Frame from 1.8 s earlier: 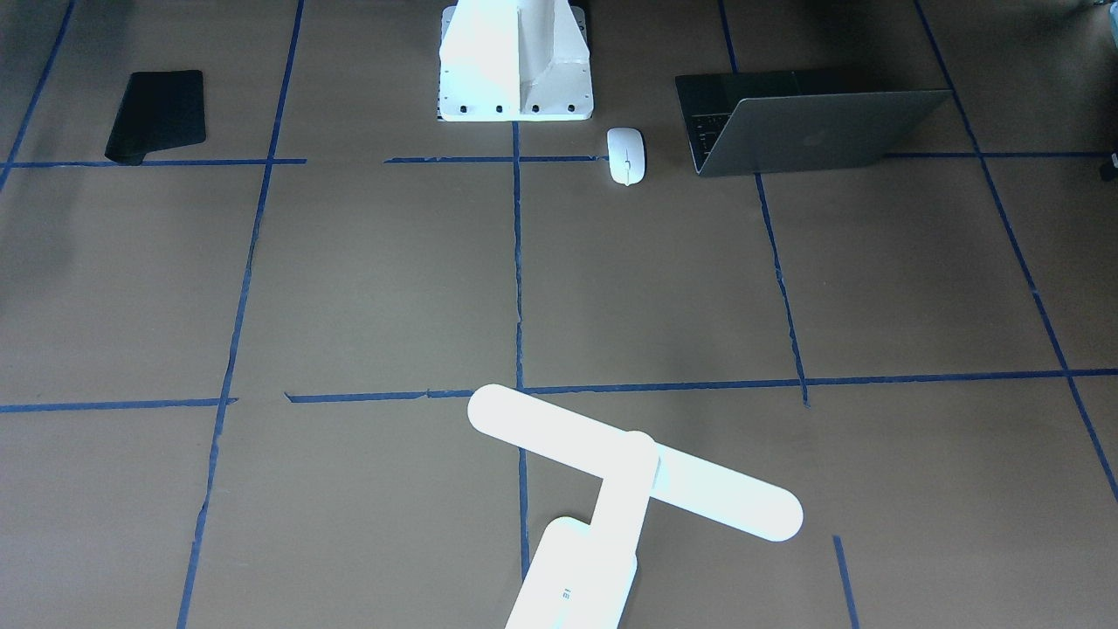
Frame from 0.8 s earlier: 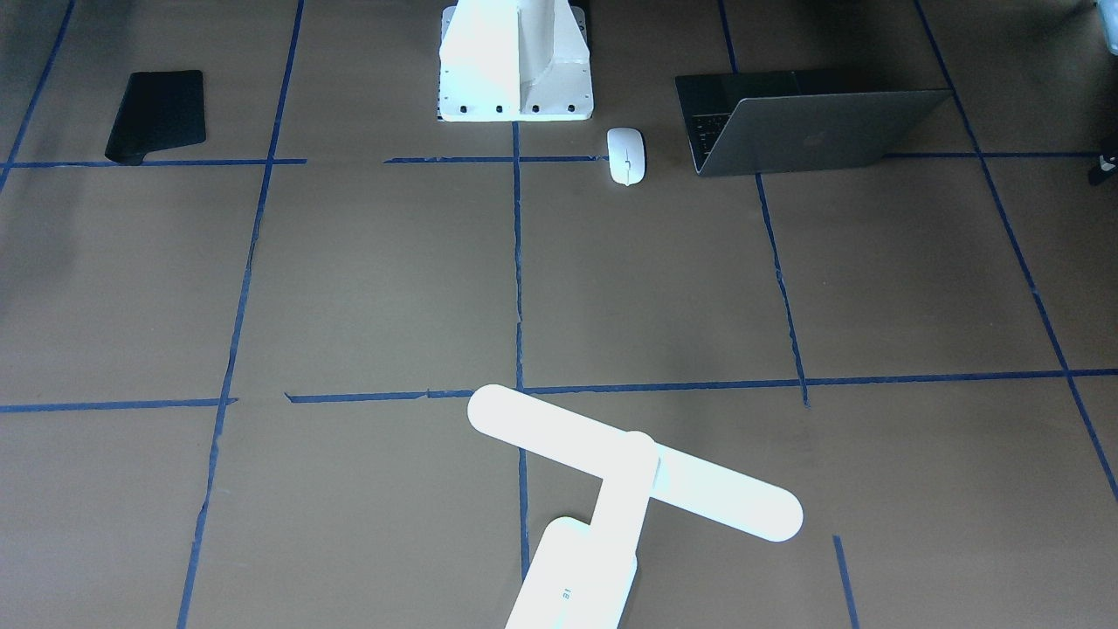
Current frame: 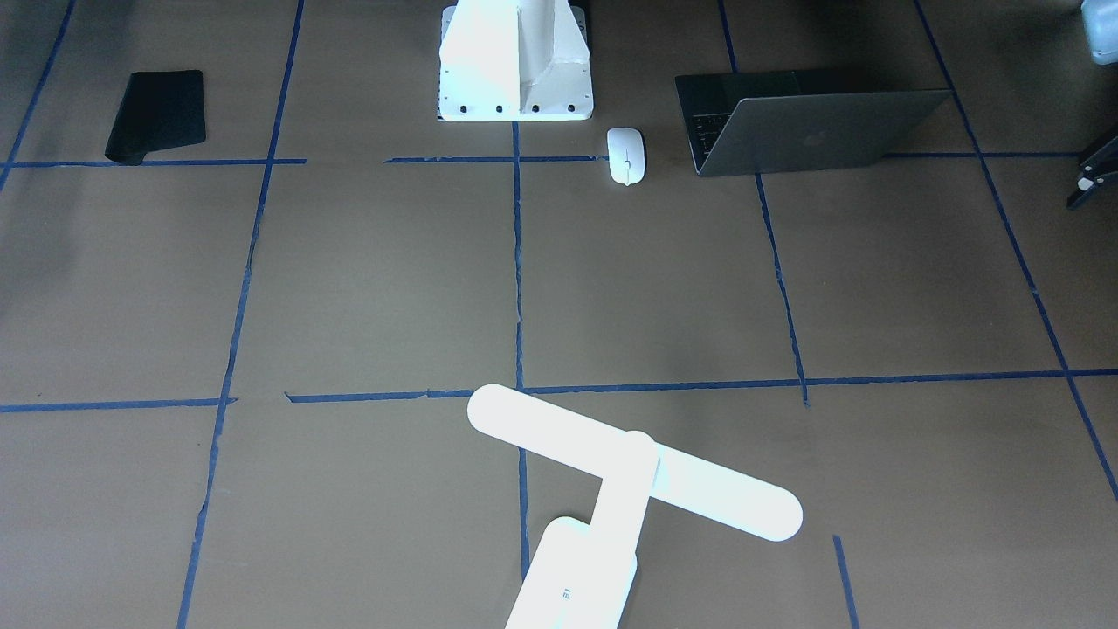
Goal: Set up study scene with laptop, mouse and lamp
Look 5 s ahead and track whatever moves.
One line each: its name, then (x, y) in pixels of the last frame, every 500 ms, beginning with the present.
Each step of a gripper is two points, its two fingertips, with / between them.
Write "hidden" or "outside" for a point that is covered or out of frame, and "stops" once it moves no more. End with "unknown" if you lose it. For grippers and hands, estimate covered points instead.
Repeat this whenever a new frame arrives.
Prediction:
gray laptop: (800, 122) (800, 122) (800, 122) (800, 122) (799, 124) (799, 125) (807, 145) (810, 190) (789, 270) (740, 344) (710, 378)
robot's left gripper: outside/(1071, 207) (984, 219)/(930, 166) (855, 147)/(824, 87) (821, 133)/(799, 78) (817, 128)/(800, 79) (823, 119)/(821, 114) (830, 118)/(829, 115) (837, 152)/(837, 149) (793, 241)/(792, 238) (735, 364)/(734, 360) (700, 430)/(699, 426)

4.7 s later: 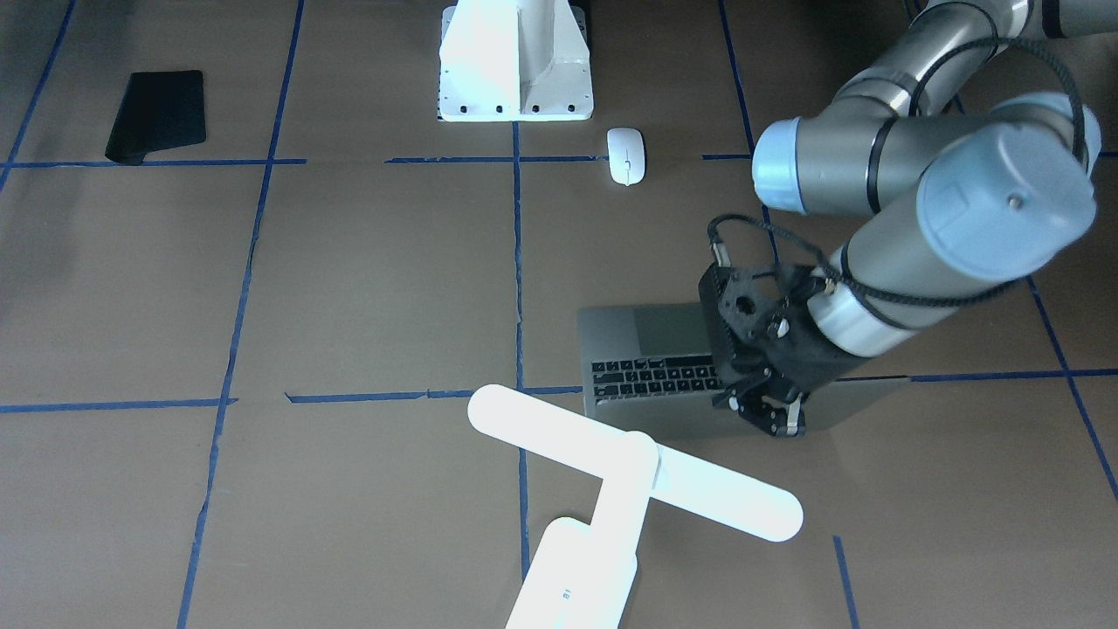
gray laptop: (720, 372) (703, 382) (687, 392) stops
robot's left gripper: (720, 402)/(719, 398) (687, 431)/(686, 423) (690, 453)/(682, 404) (806, 405)/(788, 355) (947, 375)/(903, 308) (1064, 345)/(1001, 289) outside/(1096, 260) outside/(1091, 247) stops
robot's right gripper: outside outside outside outside outside outside outside (0, 153)/outside (50, 135)/outside (71, 124)/(17, 131) (73, 133)/(22, 140)

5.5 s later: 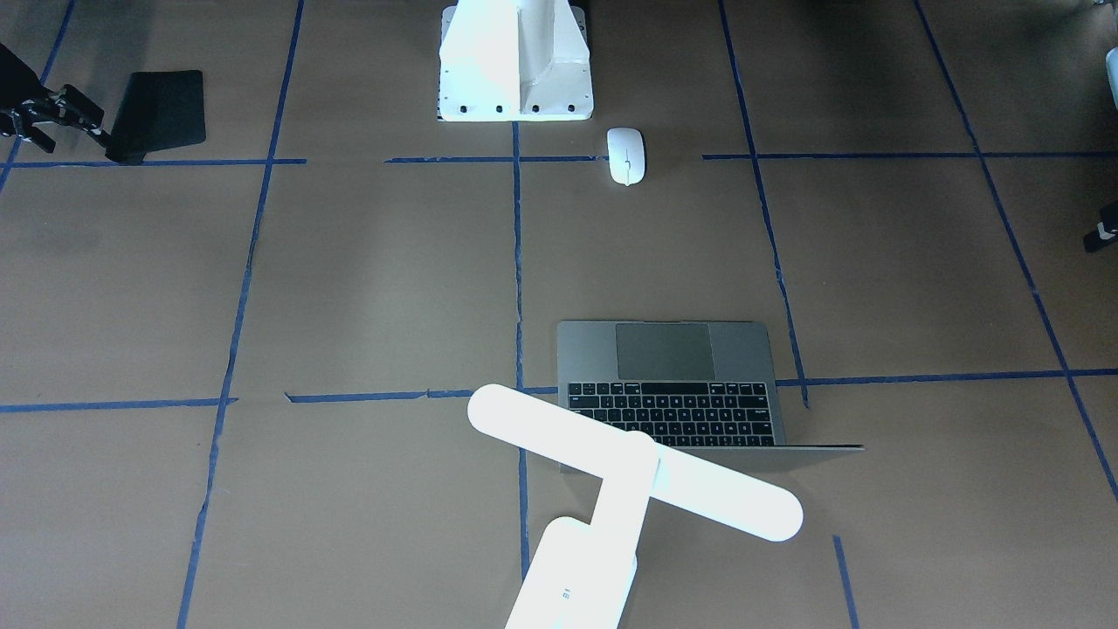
black mouse pad: (159, 114) (159, 114) (179, 127) (210, 147) (241, 167) (320, 233) (426, 323) (468, 368) (484, 386) (477, 393) (477, 393)
robot's left gripper: outside/(1089, 245) outside/(1089, 245) outside/(1089, 245) outside/(1089, 245) outside/(1087, 246) outside/(1087, 246) outside/(1087, 245) outside/(1086, 245) outside/(1084, 244) outside/(1050, 237) (971, 248)/(906, 223)
robot's right gripper: (103, 140)/(52, 145) (128, 138)/(81, 144) (132, 140)/(101, 144) (132, 142)/(131, 142) (192, 176)/(191, 177) (266, 248)/(265, 248) (383, 349)/(383, 349) (449, 412)/(448, 411) (457, 416)/(454, 415) (458, 425)/(401, 411) (350, 408)/(279, 403)

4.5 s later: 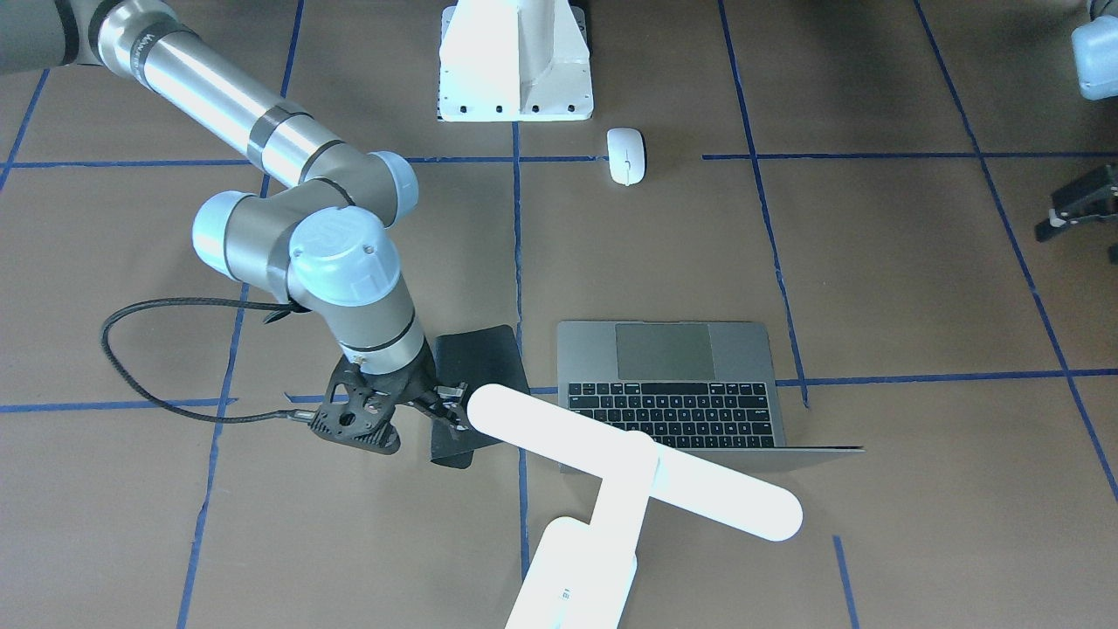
robot's left gripper: (1110, 256)/(1043, 236) (962, 248)/(898, 224) (809, 231)/(749, 217) (699, 186)/(645, 176) (673, 137)/(620, 133) (652, 128)/(601, 124) (649, 137)/(598, 135) (650, 139)/(599, 138) (648, 141)/(601, 140) stops
robot's right gripper: (455, 425)/(396, 411) (342, 405)/(269, 401) (147, 335)/(61, 347) outside outside outside stops

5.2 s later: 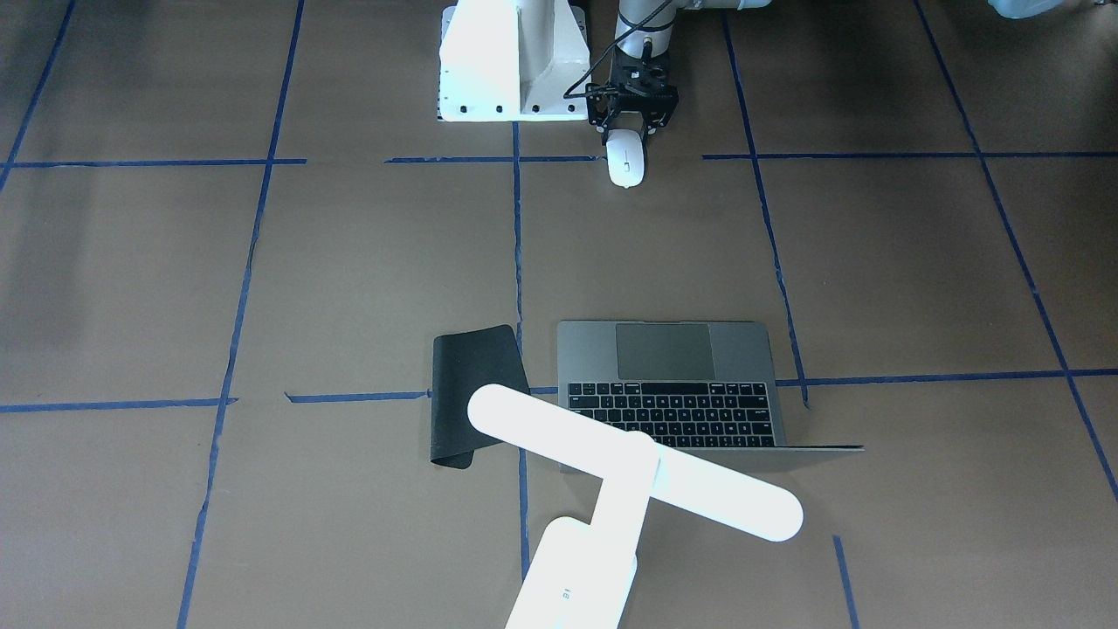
white computer mouse: (625, 157) (584, 215) (542, 273) (502, 330) (466, 385) stops
robot's left gripper: (639, 146)/(605, 144) (615, 172)/(579, 171) (570, 235)/(531, 236) (512, 319)/(471, 322) (485, 363)/(443, 365) (493, 359)/(428, 358) (547, 307)/(483, 302) (700, 241)/(635, 226) (963, 241)/(892, 218) outside/(1091, 178) outside

